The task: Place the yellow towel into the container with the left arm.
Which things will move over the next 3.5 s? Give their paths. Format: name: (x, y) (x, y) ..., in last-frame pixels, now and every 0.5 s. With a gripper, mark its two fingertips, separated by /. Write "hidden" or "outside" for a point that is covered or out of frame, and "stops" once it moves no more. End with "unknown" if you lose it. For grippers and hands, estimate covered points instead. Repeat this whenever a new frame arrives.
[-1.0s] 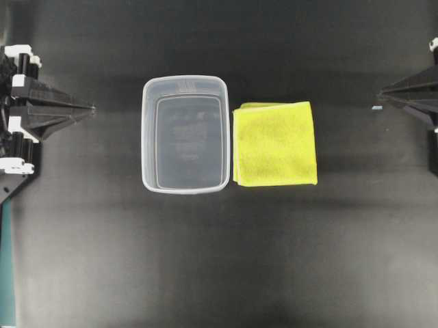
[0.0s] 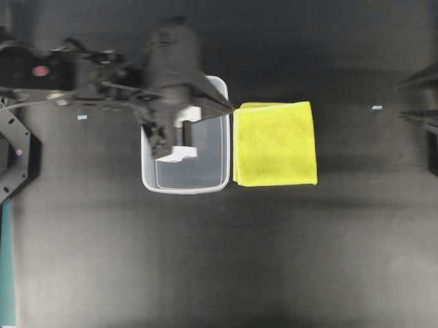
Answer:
yellow towel: (275, 144) (275, 144) (275, 144) (275, 145) (263, 143) (239, 134) (204, 131) (191, 133)
left gripper: (233, 107)/(233, 110) (272, 74)/(275, 136) (278, 105)/(281, 147) (276, 121)/(277, 150) (261, 132)/(261, 137) (235, 114)/(235, 119) (196, 110)/(196, 115) (182, 115)/(181, 120)
right gripper: (396, 87)/(400, 115) (423, 69)/(428, 116) outside outside outside outside outside outside

